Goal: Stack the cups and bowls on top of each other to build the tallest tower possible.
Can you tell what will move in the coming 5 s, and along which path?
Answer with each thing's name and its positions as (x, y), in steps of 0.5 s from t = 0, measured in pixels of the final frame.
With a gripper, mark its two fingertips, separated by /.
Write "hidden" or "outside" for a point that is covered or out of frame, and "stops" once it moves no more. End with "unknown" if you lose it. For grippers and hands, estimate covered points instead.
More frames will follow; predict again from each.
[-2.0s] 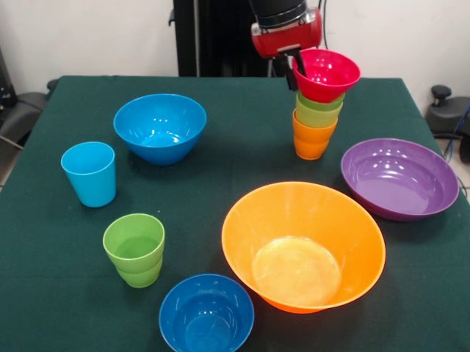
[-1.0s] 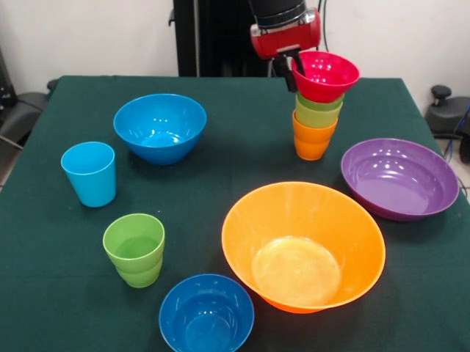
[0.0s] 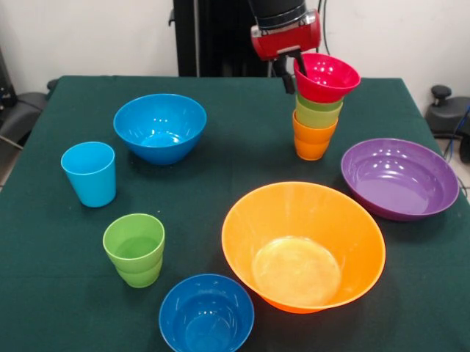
gripper: (306, 90)/(296, 92) (315, 88)/(291, 94) (315, 88)/(291, 94) (314, 89)/(291, 94) (314, 90)/(291, 95) (313, 92)/(289, 97) (309, 92)/(285, 97) (303, 89)/(278, 93) (312, 83)/(287, 88) (311, 72)/(286, 76) (295, 53)/(269, 56)

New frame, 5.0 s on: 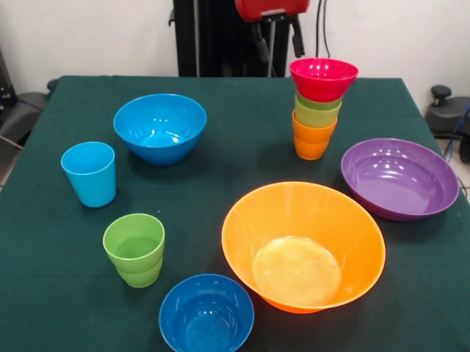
gripper: (295, 53)/(269, 56) (285, 51)/(257, 53) (279, 81)/(249, 82) (262, 124)/(230, 124) (250, 153)/(218, 153) (238, 180)/(207, 180) (226, 196)/(196, 196) (205, 203)/(175, 202) (192, 219)/(162, 217) (179, 244)/(149, 243) (185, 277)/(155, 276)

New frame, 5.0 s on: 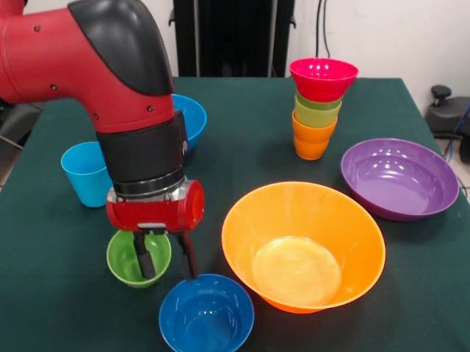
green ribbed cup: (139, 255) (140, 270) (136, 268) (135, 249) (126, 237) (126, 232) stops
gripper: (185, 277)/(155, 276) (188, 291)/(159, 291) (185, 289)/(155, 289) (177, 263)/(149, 263) (158, 226)/(129, 225) (150, 192)/(120, 190) (154, 205)/(121, 204) (165, 242)/(129, 243) (178, 272)/(142, 274) (191, 288)/(158, 290) (197, 295)/(166, 296)

